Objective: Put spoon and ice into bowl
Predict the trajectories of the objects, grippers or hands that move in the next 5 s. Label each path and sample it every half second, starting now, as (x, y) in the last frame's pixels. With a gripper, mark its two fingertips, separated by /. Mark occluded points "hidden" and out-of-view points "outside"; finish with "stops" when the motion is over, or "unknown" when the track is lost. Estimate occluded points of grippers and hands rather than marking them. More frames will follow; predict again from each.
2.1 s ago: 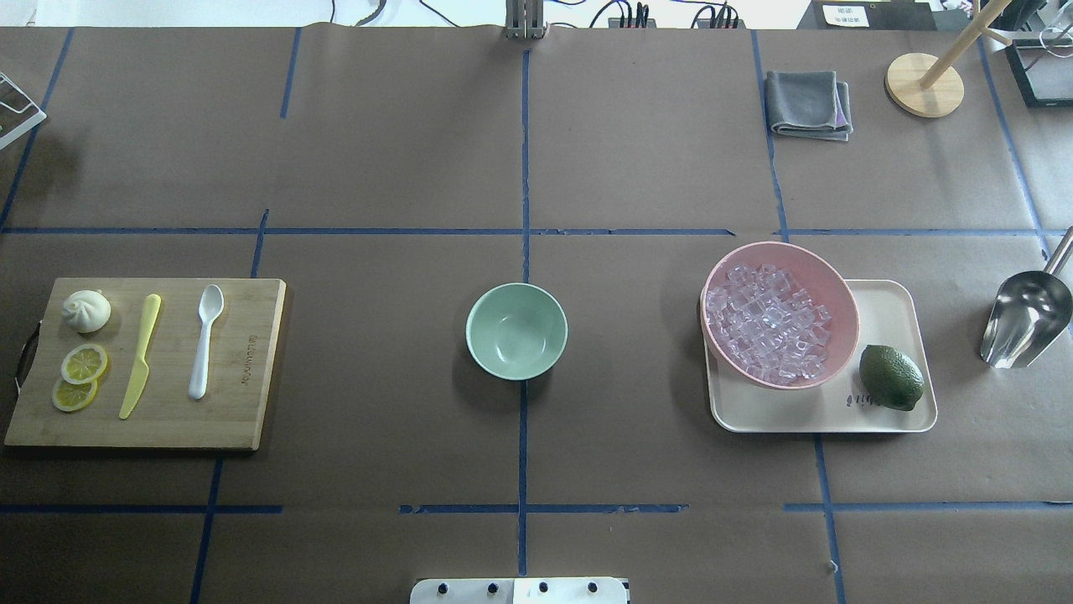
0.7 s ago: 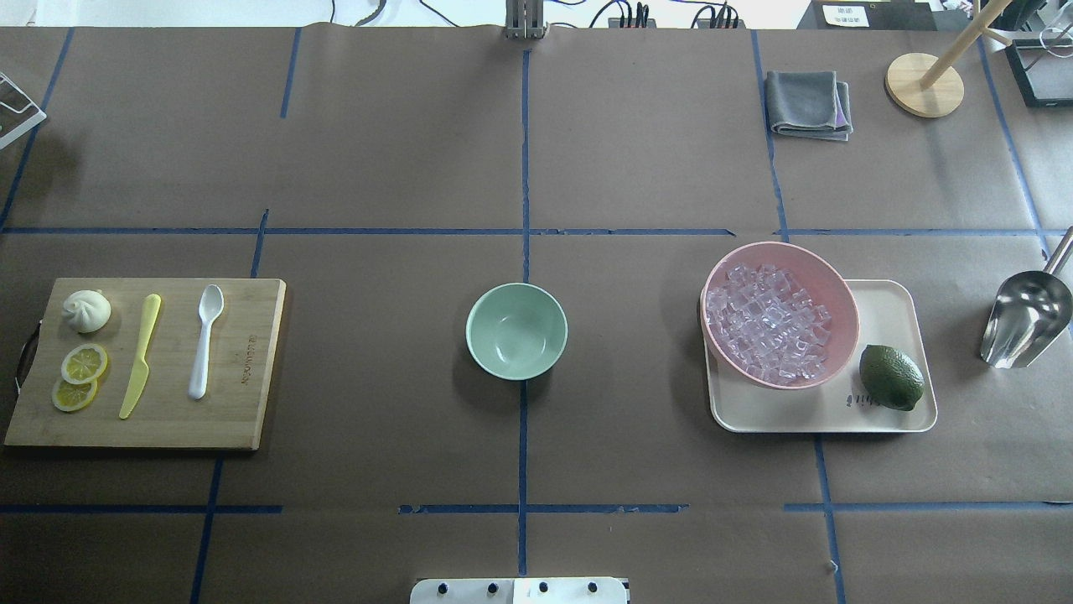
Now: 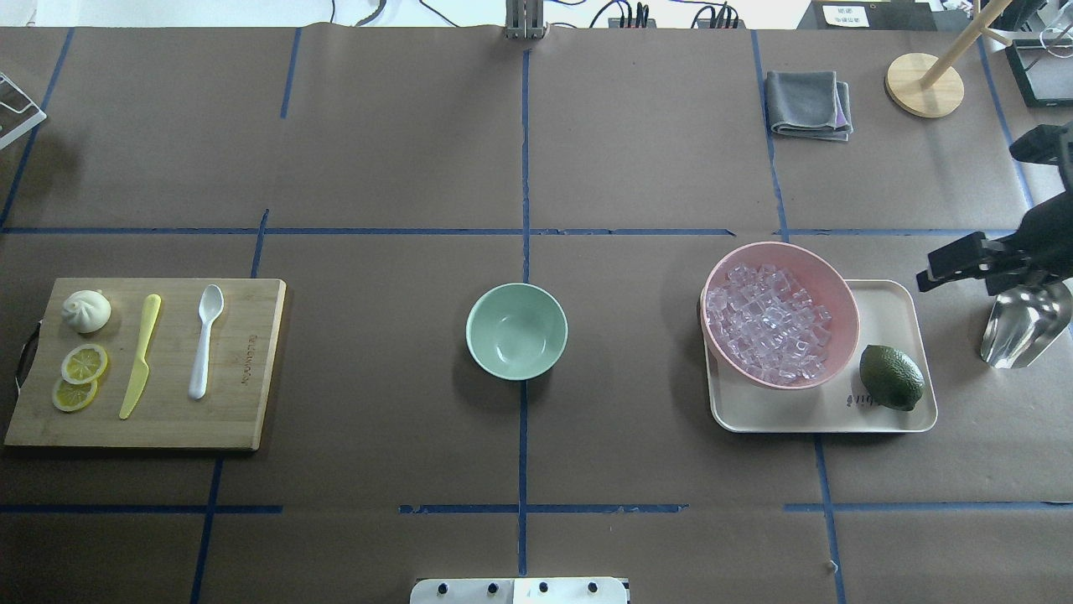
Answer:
clear ice cube: (770, 312) (770, 312) (770, 312) (770, 312) (770, 312) (769, 310) (758, 304) (681, 294) (566, 296) (512, 311) (510, 350)
robot's right gripper: (922, 285)/(987, 288) (778, 302)/(843, 316) (759, 314)/(820, 326) (755, 324)/(810, 334) (751, 320)/(798, 328) (753, 316)/(793, 323) (760, 316)/(780, 320) (680, 303)/(700, 307) (565, 310)/(584, 317) (525, 315)/(546, 324) (517, 302)/(561, 320)

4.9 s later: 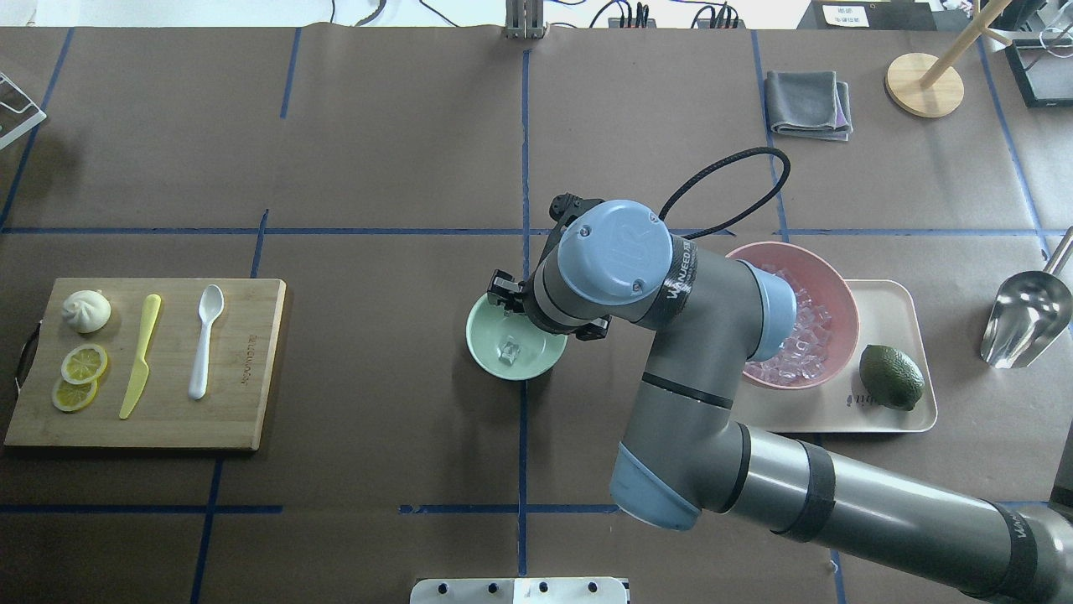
white plastic spoon: (205, 339) (205, 339) (205, 339) (205, 339) (205, 339) (205, 339) (205, 339) (205, 339) (206, 339) (245, 323) (370, 328)
robot's left gripper: outside outside outside/(46, 285) (131, 310)/(193, 304) (173, 340)/(229, 336) (180, 343)/(222, 340) (184, 343)/(223, 341) (190, 344)/(220, 342) (200, 344)/(214, 343) (223, 334)/(234, 333) (368, 329)/(379, 326)
robot's right gripper: (514, 310)/(554, 326) (571, 273)/(632, 301) (723, 236)/(788, 265) (886, 231)/(953, 250) (924, 242)/(992, 256) stops

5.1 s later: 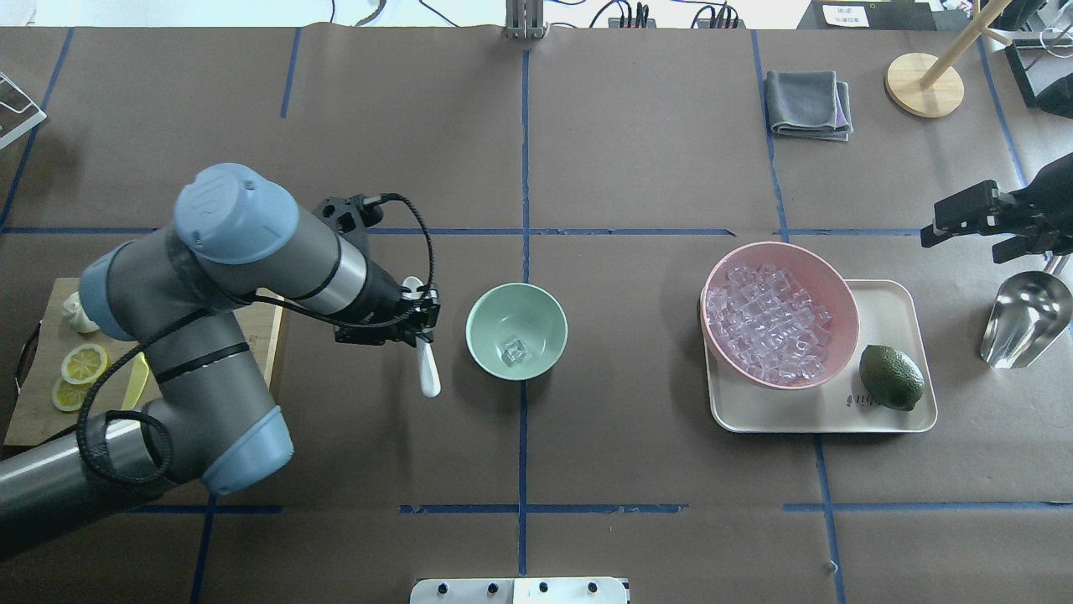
white plastic spoon: (421, 336) (512, 355) (525, 351) stops
robot's left gripper: (417, 341)/(428, 337) (506, 354)/(517, 350) (510, 353)/(531, 345) (447, 337)/(500, 316) (257, 331)/(312, 323) (55, 312)/(110, 318) outside outside outside outside outside
robot's right gripper: (924, 241)/(992, 255) (924, 241)/(992, 256) (925, 241)/(993, 256) (947, 245)/(1016, 259) (1021, 255)/outside outside outside outside stops

